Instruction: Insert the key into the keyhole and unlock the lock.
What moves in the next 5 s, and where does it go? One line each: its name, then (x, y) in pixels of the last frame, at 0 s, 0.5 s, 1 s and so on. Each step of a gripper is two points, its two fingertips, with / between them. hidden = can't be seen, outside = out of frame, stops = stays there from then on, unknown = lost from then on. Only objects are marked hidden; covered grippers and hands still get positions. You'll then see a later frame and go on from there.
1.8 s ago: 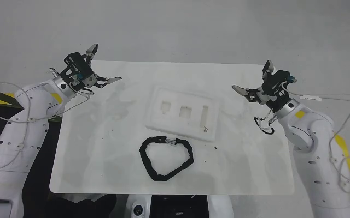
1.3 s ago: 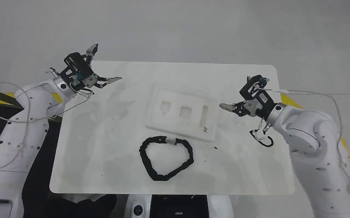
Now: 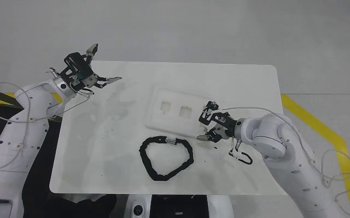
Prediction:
small metal key: (206, 130) (206, 130) (206, 130) (206, 130) (206, 130) (205, 130) (208, 128) (213, 122) (212, 119) (218, 113) (219, 113)
robot's left gripper: (96, 43)/(121, 79) (96, 43)/(121, 79) (96, 43)/(121, 79) (96, 43)/(121, 79) (96, 43)/(121, 79) (96, 43)/(121, 79) (96, 43)/(121, 79) (96, 43)/(121, 79) (96, 43)/(121, 79) (96, 43)/(121, 79) (123, 67)/(137, 105)
robot's right gripper: (197, 141)/(213, 111) (195, 142)/(212, 114) (194, 144)/(214, 121) (192, 141)/(211, 123) (198, 135)/(206, 129) (202, 131)/(205, 129) (205, 128)/(206, 128) (213, 121)/(214, 121) (209, 120)/(210, 119) (222, 112)/(222, 112) (222, 112)/(222, 112)

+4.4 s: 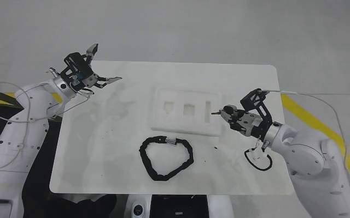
robot's left gripper: (96, 43)/(121, 79) (116, 57)/(133, 95) (148, 98)/(150, 137) (164, 122)/(157, 159) (164, 122)/(157, 159) (167, 132)/(158, 167) (171, 134)/(160, 168) (170, 134)/(159, 163) (169, 134)/(161, 158) (170, 134)/(166, 151) (171, 139)/(170, 143)

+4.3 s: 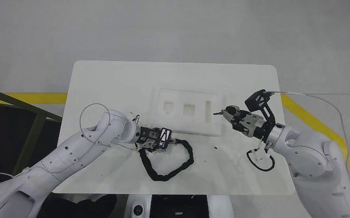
small metal key: (220, 113) (219, 114) (218, 115) (215, 116) (201, 123) (186, 128) (181, 125) (180, 124) (179, 128) (175, 128) (170, 129)
black chain lock: (166, 158) (166, 158) (167, 158) (166, 158) (163, 152) (163, 143) (163, 137) (163, 137) (162, 139) stops
robot's left gripper: (169, 135)/(164, 152) (171, 135)/(167, 149) (171, 139)/(171, 141) (170, 138)/(170, 139) (163, 130)/(164, 132) (163, 122)/(163, 124) (163, 114)/(163, 116) (166, 115)/(166, 117) (161, 124)/(161, 126) stops
robot's right gripper: (222, 112)/(222, 112) (222, 112)/(222, 112) (222, 112)/(222, 112) (217, 115)/(218, 115) (203, 122)/(203, 122) (188, 127)/(188, 126) (183, 123)/(183, 122) (183, 122)/(183, 122) (183, 126)/(183, 125) (178, 127)/(179, 127) (171, 129)/(172, 129)

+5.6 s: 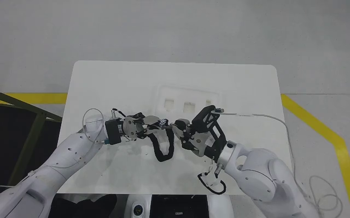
robot's right gripper: (171, 127)/(172, 126) (172, 126)/(172, 125) (172, 125)/(173, 124) (171, 126)/(171, 125) (167, 126)/(167, 125) (164, 125)/(164, 124) (160, 126)/(164, 123) (158, 127)/(167, 119) (165, 132)/(176, 121) (173, 136)/(182, 126) (175, 131)/(176, 131)

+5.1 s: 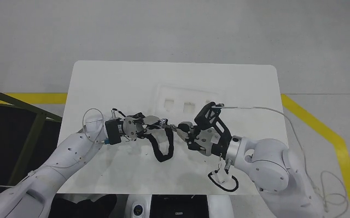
robot's left gripper: (159, 123)/(160, 125) (159, 123)/(160, 125) (159, 123)/(160, 125) (159, 123)/(160, 125) (159, 123)/(160, 125) (159, 123)/(160, 125) (161, 122)/(161, 124) (161, 123)/(161, 125) (162, 123)/(162, 125) (162, 123)/(163, 125) (167, 124)/(167, 126)
robot's right gripper: (175, 131)/(175, 130) (172, 129)/(172, 129) (168, 128)/(168, 127) (162, 144)/(180, 117) (171, 158)/(182, 112) (174, 159)/(181, 115) (174, 131)/(175, 130) (173, 129)/(174, 129) (171, 129)/(171, 128) (173, 148)/(181, 113) (168, 143)/(174, 114)

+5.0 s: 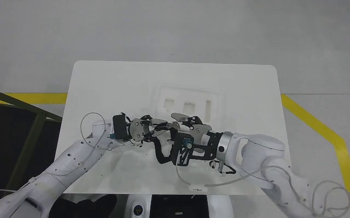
robot's right gripper: (168, 143)/(174, 114) (170, 128)/(172, 123) (169, 129)/(171, 125) (166, 144)/(181, 105) (178, 150)/(187, 110) (175, 137)/(181, 114) (173, 134)/(175, 122) (172, 133)/(173, 128) (170, 136)/(171, 130) (168, 133)/(169, 130) (166, 151)/(181, 113)

